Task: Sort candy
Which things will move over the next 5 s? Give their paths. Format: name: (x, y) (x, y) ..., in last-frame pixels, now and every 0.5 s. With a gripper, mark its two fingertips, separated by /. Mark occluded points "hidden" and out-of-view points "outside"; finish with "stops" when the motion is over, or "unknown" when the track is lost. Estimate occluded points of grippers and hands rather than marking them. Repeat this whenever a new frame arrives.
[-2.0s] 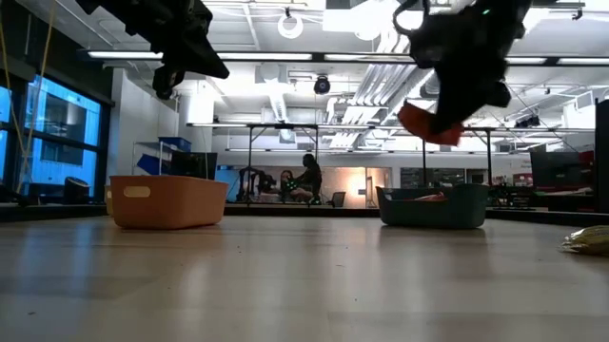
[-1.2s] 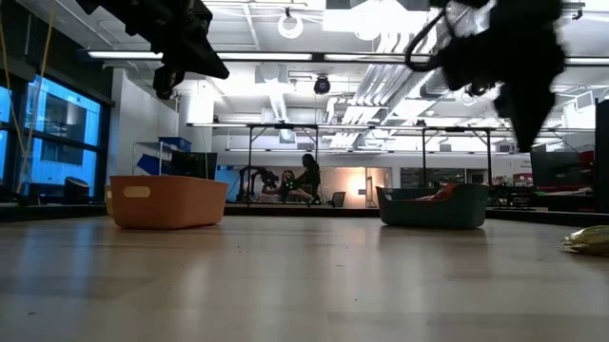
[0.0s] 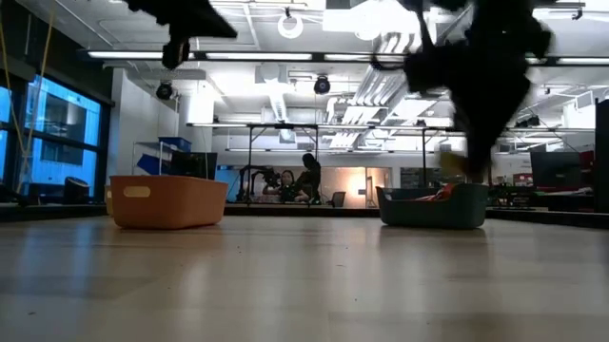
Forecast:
gold candy packet: (461, 167) (247, 72) (169, 138) hidden hidden hidden hidden hidden hidden hidden hidden
pink and white candy packet: hidden hidden hidden hidden hidden hidden hidden (317, 105) (303, 69) (306, 43) (328, 41)
yellow bin: (155, 202) (155, 202) (155, 202) (155, 202) (155, 202) (155, 202) (155, 202) (155, 202) (155, 202) (185, 200) (234, 196)
robot's left gripper: (235, 39)/(235, 39) (236, 6)/(236, 6) outside outside (212, 18)/(212, 18) (232, 30)/(232, 30) (237, 31)/(237, 31) (232, 40)/(232, 40) (181, 142)/(181, 142) (172, 190)/(172, 190) (193, 199)/(193, 199)
robot's right gripper: (478, 183)/(477, 183) (244, 79)/(244, 80) (169, 132)/(175, 138) (276, 163)/(278, 171) (439, 129)/(437, 141) outside outside (424, 178)/(424, 178) (299, 62)/(299, 62) (298, 45)/(298, 45) (306, 45)/(306, 45)

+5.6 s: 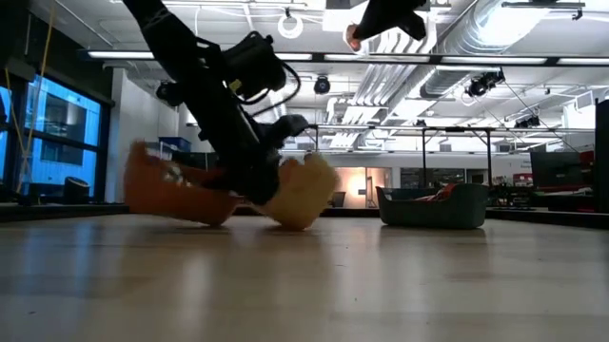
green and white candy packet: hidden hidden hidden hidden hidden hidden (497, 148) (363, 134) hidden hidden hidden
orange bin: (182, 189) (189, 194) (195, 199) (201, 202) (201, 202) (201, 202) (201, 202) (201, 202) (201, 202) (192, 202) (146, 202)
yellow bin: (293, 192) (316, 197) (339, 201) (357, 205) stops
robot's left gripper: (282, 211)/(282, 211) (337, 159)/(337, 159) (281, 99)/(281, 99) (246, 61)/(246, 61) (245, 62)/(245, 62) (245, 63)/(245, 63) (249, 50)/(249, 50) (236, 53)/(236, 53) (194, 118)/(194, 118) (233, 168)/(233, 168) (148, 202)/(148, 202)
robot's right gripper: (356, 40)/(356, 40) (365, 68)/(365, 68) (364, 94)/(364, 95) (403, 82)/(408, 108) outside outside (458, 117)/(458, 118) (355, 135)/(360, 142) (361, 126)/(366, 135) (334, 125)/(334, 125) (332, 124)/(332, 124)

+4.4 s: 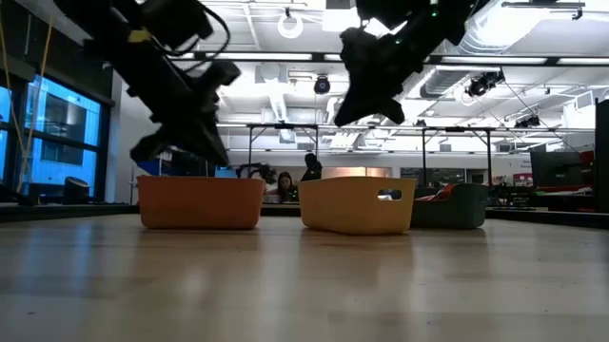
red candy packet: (441, 196) (441, 196) (441, 196) (441, 196) (441, 196) (420, 196) (403, 197) hidden hidden (380, 196) (394, 193)
orange bin: (201, 202) (155, 202) (118, 201) stops
yellow bin: (357, 205) (357, 205) (357, 205) (357, 205) (357, 205) (344, 205) (334, 205) (325, 205) (304, 204) (298, 204) (298, 204)
dark green bin: (433, 206) (433, 206) (433, 206) (433, 206) (433, 206) (414, 206) (400, 206) (394, 206) (381, 206) (380, 205) (391, 199)
robot's left gripper: (226, 162)/(226, 162) (179, 201)/(179, 201) (151, 176)/(151, 176) (192, 124)/(192, 124) (204, 113)/(204, 113) stops
robot's right gripper: (338, 127)/(338, 127) (332, 124)/(332, 124) (332, 124)/(332, 124) (401, 164)/(401, 164) (438, 179)/(438, 179) (470, 225)/(470, 225) (450, 227)/(450, 227) (393, 202)/(393, 202) (349, 199)/(349, 199) (371, 165)/(371, 165) (403, 194)/(403, 194)

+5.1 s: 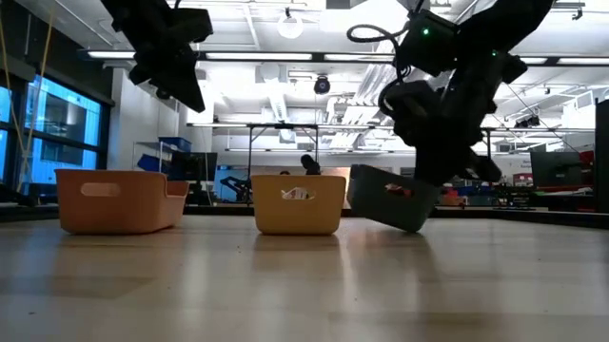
red candy packet: (397, 192) (420, 196) stops
dark green bin: (393, 198) (407, 206) stops
robot's left gripper: (204, 110)/(204, 110) (203, 106)/(203, 106) (208, 53)/(208, 53) (183, 83)/(183, 83) (182, 90)/(182, 90) (182, 90)/(182, 90) (181, 87)/(181, 87) (159, 109)/(159, 109) (156, 85)/(156, 85) stops
robot's right gripper: (416, 200)/(416, 200) (418, 175)/(418, 175) (378, 79)/(378, 79) (391, 7)/(391, 7) (396, 14)/(396, 15) (434, 9)/(434, 9) (462, 40)/(462, 40) (471, 134)/(471, 134) (479, 75)/(479, 75) (479, 67)/(479, 67) (479, 76)/(479, 76)

